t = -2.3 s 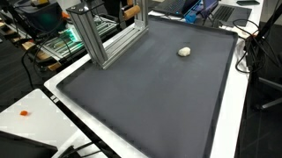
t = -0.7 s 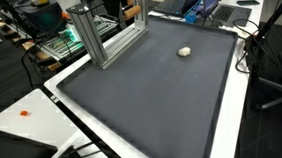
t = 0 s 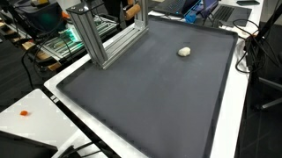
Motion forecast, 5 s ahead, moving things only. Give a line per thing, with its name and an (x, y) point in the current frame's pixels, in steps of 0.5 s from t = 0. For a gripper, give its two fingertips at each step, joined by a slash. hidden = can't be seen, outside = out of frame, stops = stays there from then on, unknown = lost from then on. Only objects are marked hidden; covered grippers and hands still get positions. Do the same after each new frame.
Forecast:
wooden hand roller: (131, 7) (135, 5) (137, 3) (144, 1) (161, 2) (175, 9) (184, 22) (186, 29) (185, 34) (184, 39) (186, 41)
black robot gripper: outside outside outside outside outside outside (185, 10)/(187, 7) (186, 14)/(187, 12) (186, 20)/(188, 17) (186, 26)/(188, 23) (187, 28)/(189, 25)

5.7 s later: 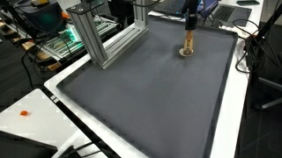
wooden hand roller: (189, 42) (188, 42) (185, 43) (179, 43) (180, 43) (184, 43) (188, 43) (190, 45) (191, 46) (188, 44) (184, 44)
black robot gripper: (190, 29)/(191, 26) (189, 30)/(190, 27) (186, 31)/(188, 28) (181, 31)/(183, 28) (182, 31)/(184, 28) (184, 31)/(188, 28) (187, 30)/(191, 28) (188, 31)/(193, 29) (189, 32)/(194, 29) (187, 30)/(192, 28) (184, 31)/(189, 28)

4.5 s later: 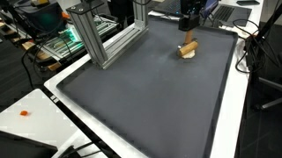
wooden hand roller: (188, 44) (184, 44) (180, 43) (179, 43) (185, 43) (189, 43) (189, 43) (189, 43) (189, 44) (190, 44) (191, 43)
black robot gripper: (187, 30)/(192, 28) (184, 31)/(188, 28) (180, 31)/(185, 29) (180, 31)/(184, 29) (187, 30)/(189, 27) (192, 30)/(193, 27) (193, 30)/(192, 27) (195, 31)/(191, 28) (195, 32)/(190, 29) (196, 32)/(191, 29) (197, 32)/(192, 29)

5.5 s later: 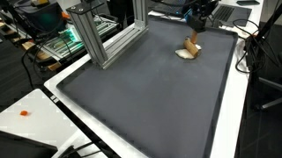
wooden hand roller: (193, 43) (197, 43) (199, 42) (195, 41) (192, 41) (189, 41) (186, 41) (185, 42) (187, 44) (189, 46) (190, 48)
black robot gripper: (198, 32)/(194, 29) (201, 32)/(197, 29) (204, 31)/(200, 28) (199, 29)/(199, 26) (194, 30)/(196, 27) (190, 31)/(194, 28) (186, 30)/(191, 28) (185, 31)/(191, 29) (187, 32)/(193, 30) (189, 33)/(195, 31) (190, 34)/(196, 32)

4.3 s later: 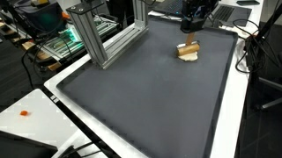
wooden hand roller: (189, 45) (190, 47) (190, 48) (188, 47) (186, 45) (184, 43) (184, 43) (190, 46) (197, 50) (202, 53) (203, 55)
black robot gripper: (189, 32)/(195, 31) (190, 33)/(196, 32) (190, 34)/(196, 32) (189, 34)/(195, 32) (187, 33)/(192, 31) (184, 32)/(190, 29) (185, 32)/(191, 29) (192, 34)/(197, 31) (197, 36)/(202, 34) (201, 40)/(206, 37) (202, 42)/(207, 40)

